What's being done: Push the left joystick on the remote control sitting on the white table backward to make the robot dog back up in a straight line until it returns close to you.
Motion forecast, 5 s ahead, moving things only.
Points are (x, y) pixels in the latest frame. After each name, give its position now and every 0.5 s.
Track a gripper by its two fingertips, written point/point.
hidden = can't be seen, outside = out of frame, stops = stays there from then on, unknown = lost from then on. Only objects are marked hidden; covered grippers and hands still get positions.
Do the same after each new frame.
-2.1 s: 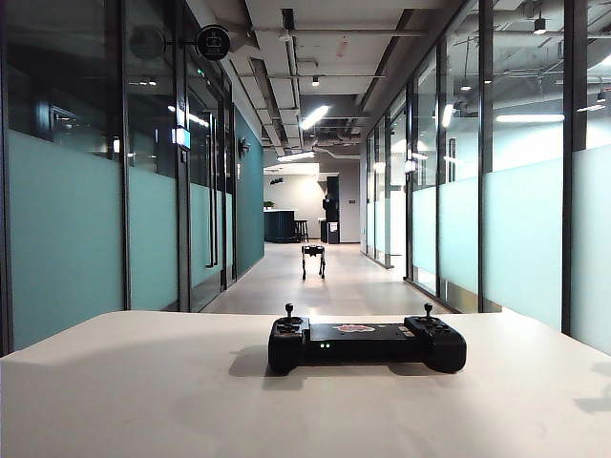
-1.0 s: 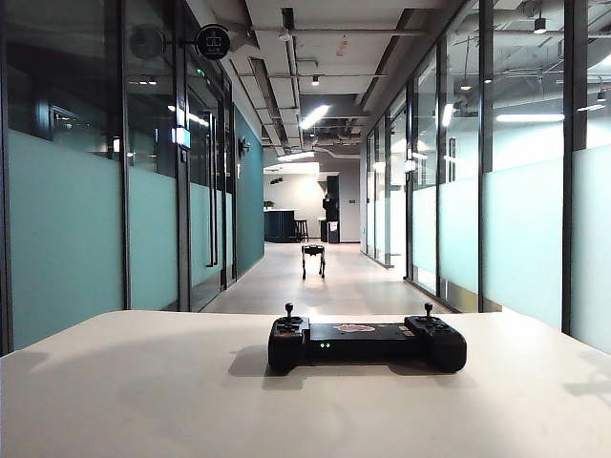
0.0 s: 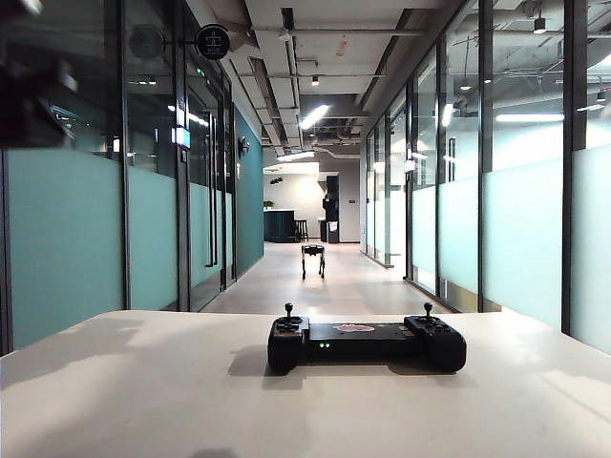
robot's left gripper: (70, 143)/(70, 143) (140, 167)/(140, 167) (193, 194)/(193, 194) (207, 230)/(207, 230) (207, 229)/(207, 229) (209, 225)/(209, 225) (217, 213)/(217, 213) (220, 217)/(220, 217) (220, 218)/(220, 218) (220, 219)/(220, 219) (236, 247)/(236, 247)
robot's right gripper: outside (559, 164)/(561, 164) (535, 246)/(537, 246) (483, 298)/(485, 298) (416, 332)/(485, 333) (410, 325)/(475, 327) (402, 335)/(463, 337) (410, 347)/(454, 347) (416, 348)/(452, 347) (419, 348)/(449, 346) (430, 345)/(462, 345)

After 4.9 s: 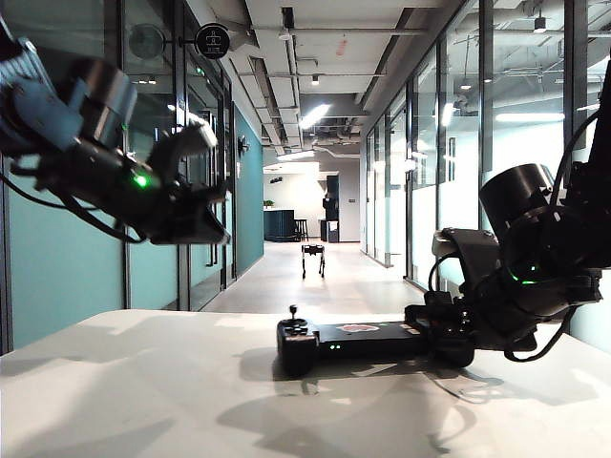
robot's left gripper: (229, 242)/(229, 242) (264, 259)/(264, 259) (273, 271)/(273, 271) (289, 291)/(289, 291) (298, 308)/(298, 308) (306, 306)/(306, 306) (307, 309)/(307, 309) (306, 308)/(306, 308) (306, 305)/(306, 305) (315, 301)/(315, 301) (315, 309)/(315, 309)

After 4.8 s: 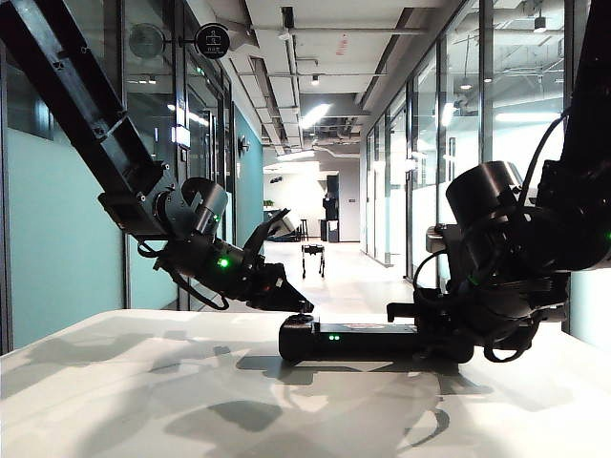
black robot dog: (313, 260) (313, 260) (312, 260) (313, 262) (314, 265) (316, 269) (318, 272) (321, 276) (324, 280) (328, 285) (333, 292)

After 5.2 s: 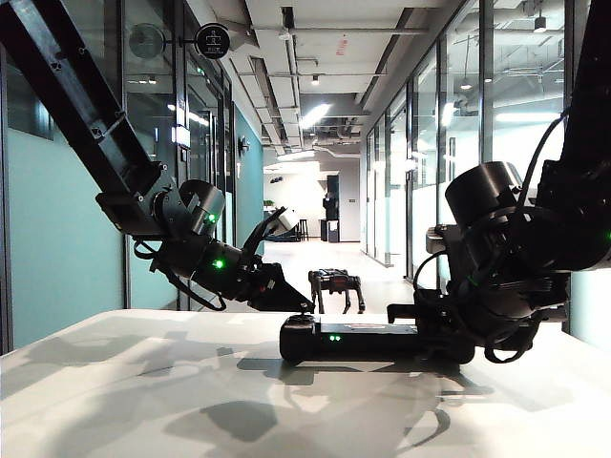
black robot dog: (336, 296) (343, 304) (353, 313) (360, 319) (365, 322) stops
robot's left gripper: (317, 309)/(317, 309) (317, 309)/(317, 309) (317, 309)/(317, 309) (308, 311)/(308, 311) (277, 271)/(277, 271) (262, 245)/(262, 245) (248, 195)/(248, 195) (206, 177)/(206, 177) (109, 100)/(109, 100) (17, 106)/(17, 106) outside
robot's right gripper: (433, 340)/(467, 340) (434, 340)/(467, 340) (434, 340)/(467, 340) (434, 339)/(468, 340) (427, 337)/(475, 338) (430, 309)/(478, 309) (483, 218)/(485, 218) (502, 157)/(503, 157) (533, 127)/(535, 127) (586, 93)/(587, 93) outside

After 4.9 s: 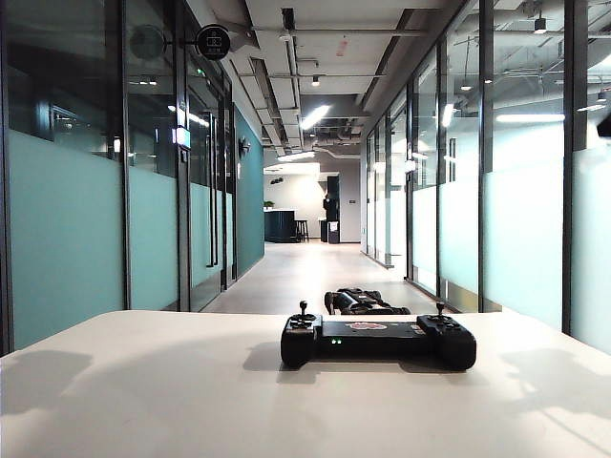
robot's right gripper: (602, 122)/(604, 122) outside outside outside outside outside outside outside stops

